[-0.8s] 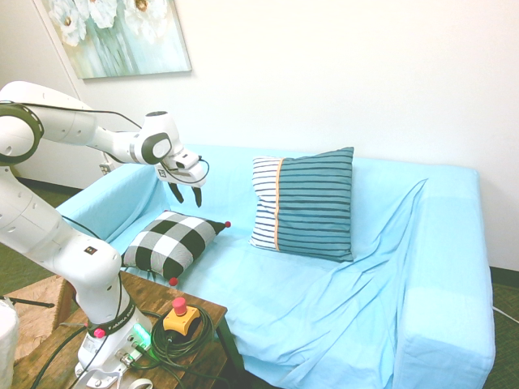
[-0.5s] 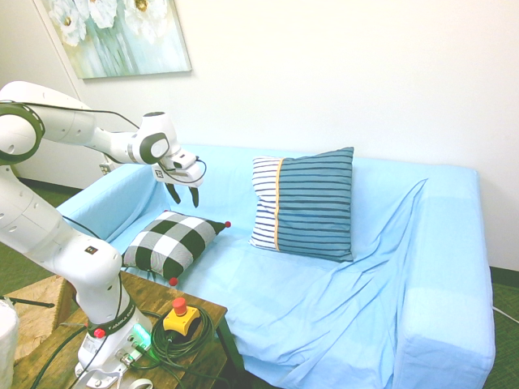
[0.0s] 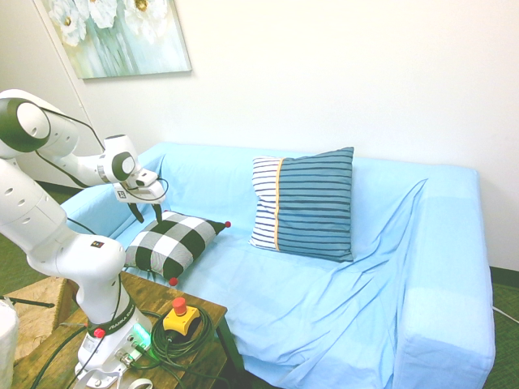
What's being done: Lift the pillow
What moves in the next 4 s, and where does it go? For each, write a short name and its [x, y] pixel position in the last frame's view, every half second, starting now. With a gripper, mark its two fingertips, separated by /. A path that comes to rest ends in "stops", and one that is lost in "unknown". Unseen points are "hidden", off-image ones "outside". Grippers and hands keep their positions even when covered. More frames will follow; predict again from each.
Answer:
black and white checkered pillow: [171, 242] [171, 242] [171, 242] [171, 242] [171, 242] [172, 242] [180, 233] [195, 213] [209, 195]
gripper: [160, 223]/[144, 222] [149, 243]/[134, 241] [146, 259]/[131, 257] [135, 275]/[120, 272] [146, 280]/[132, 276] [152, 280]/[139, 276] [171, 252]/[157, 249] [191, 201]/[178, 198] [213, 173]/[200, 170]

